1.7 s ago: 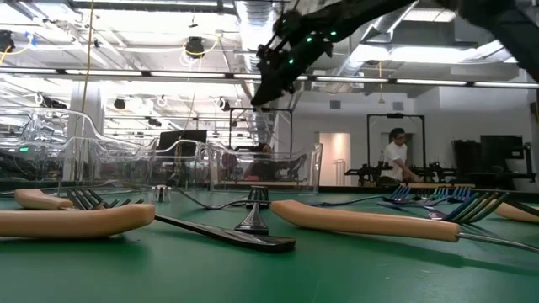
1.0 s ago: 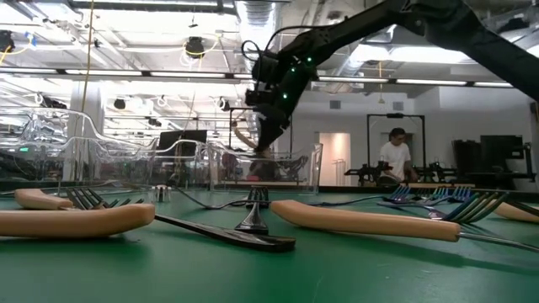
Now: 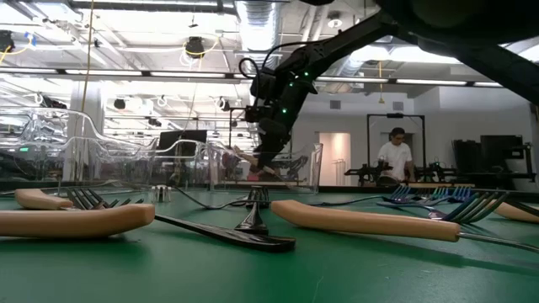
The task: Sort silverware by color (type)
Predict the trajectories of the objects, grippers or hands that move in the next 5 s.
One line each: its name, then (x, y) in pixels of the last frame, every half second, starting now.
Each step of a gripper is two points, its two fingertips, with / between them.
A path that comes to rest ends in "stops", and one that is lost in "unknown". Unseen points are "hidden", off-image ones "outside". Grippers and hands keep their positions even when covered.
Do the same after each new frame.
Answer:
wooden-handled fork: (263, 170) (260, 178) (258, 186) stops
robot's right gripper: (257, 168)/(259, 168) (252, 142)/(255, 144) (282, 102)/(286, 106) (318, 91)/(323, 98) (382, 52)/(391, 61) (481, 57)/(498, 63) (515, 60)/(510, 82) outside outside outside outside

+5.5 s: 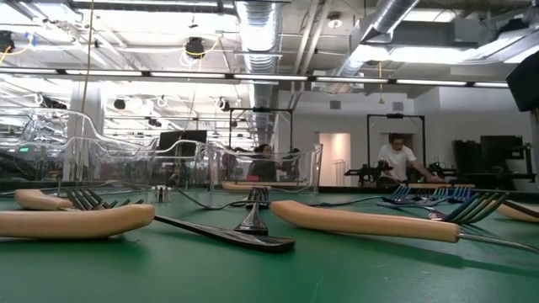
black metal fork: (527, 210) (525, 201) (496, 167) (451, 131) (394, 116) (310, 86) (244, 50) (187, 36) (132, 35) (118, 49) (104, 63)
wooden-handled fork: (502, 208) (505, 196) (503, 194) (499, 199) stops
robot's right gripper: outside outside outside (448, 138)/(448, 138) (375, 116)/(375, 117) (291, 85)/(291, 85) (239, 36)/(239, 36) (184, 24)/(185, 25) outside/(108, 0) (98, 46)/(98, 46) (100, 54)/(101, 54)

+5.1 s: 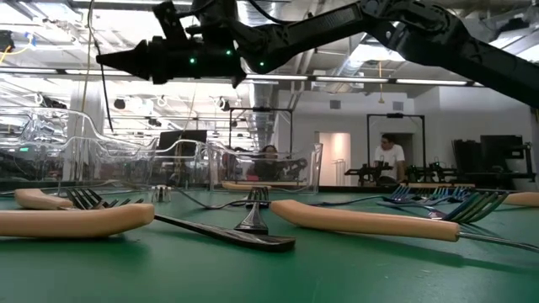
black metal fork: (101, 66) (95, 80) (93, 104) (107, 112) (94, 181) stops
robot's left gripper: outside outside outside outside outside outside outside outside (143, 28)/(148, 9) (154, 0)/outside (153, 5)/outside
robot's right gripper: (99, 58)/(99, 58) (95, 81)/(95, 80) (92, 106)/(92, 105) (106, 115)/(106, 113) (100, 102)/(104, 97) (119, 30)/(126, 31) outside outside/(288, 2) outside/(349, 0) (407, 4)/(406, 20) (393, 81)/(392, 93)

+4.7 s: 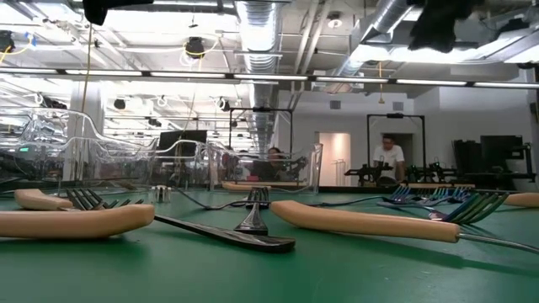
iridescent blue fork: (364, 199) (364, 199) (364, 199) (364, 199) (361, 195) (322, 140) (283, 86) (243, 42) (199, 43) (179, 78) (173, 123)
robot's left gripper: (154, 0)/outside (149, 16)/outside (136, 33)/(138, 12) (130, 37)/(136, 19) (127, 42)/(134, 26) (127, 43)/(134, 26) (127, 42)/(134, 26) (127, 43)/(134, 26) (127, 43)/(134, 26) (125, 45)/(133, 29) (124, 46)/(132, 32)
robot's right gripper: (408, 38)/(407, 53) (388, 107)/(388, 115) (369, 144)/(362, 148) (371, 186)/(353, 184) (378, 219)/(364, 215) (364, 214)/(363, 214) (313, 139)/(313, 139) (240, 28)/(241, 29) (197, 40)/(197, 41) (171, 77)/(171, 77) (171, 122)/(172, 123)

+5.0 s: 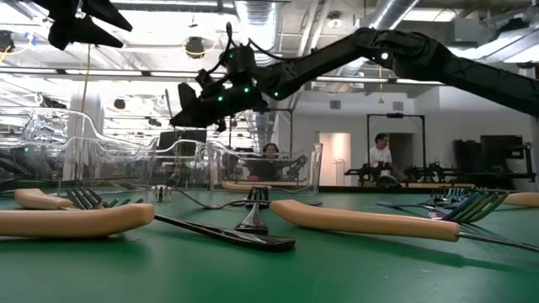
iridescent blue fork: (173, 123) (177, 132) (179, 137) (178, 142) (178, 143) (175, 172) (175, 182) stops
robot's left gripper: (124, 46)/(132, 32) (122, 47)/(132, 33) (122, 48)/(131, 34) (121, 49)/(130, 36) (120, 50)/(130, 38) (120, 50)/(130, 38) (120, 50)/(130, 38) (120, 50)/(130, 38) (120, 51)/(129, 39) (120, 55)/(127, 39) (127, 65)/(131, 50)
robot's right gripper: (171, 122)/(172, 123) (176, 131)/(176, 131) (177, 136)/(177, 137) (175, 144)/(176, 145) (173, 144)/(176, 145) (171, 144)/(179, 146) (179, 103)/(189, 108) (210, 48)/(215, 50) (271, 49)/(269, 58) (336, 86)/(328, 98) (458, 103)/(437, 115)

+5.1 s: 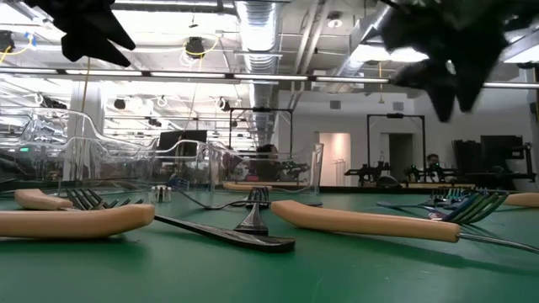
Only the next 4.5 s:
wooden-handled fork: (499, 199) (499, 199) (499, 199) (493, 190) (463, 159) (363, 103) (303, 93) (276, 128) (279, 159) (280, 165)
robot's right gripper: (468, 116)/(447, 124) (519, 189)/(496, 189) (495, 216)/(475, 213) (484, 219)/(483, 219) (437, 159)/(437, 160) (328, 85)/(328, 85) (277, 67)/(277, 67) (253, 117)/(253, 117) (254, 154)/(255, 155) (260, 159)/(260, 159)

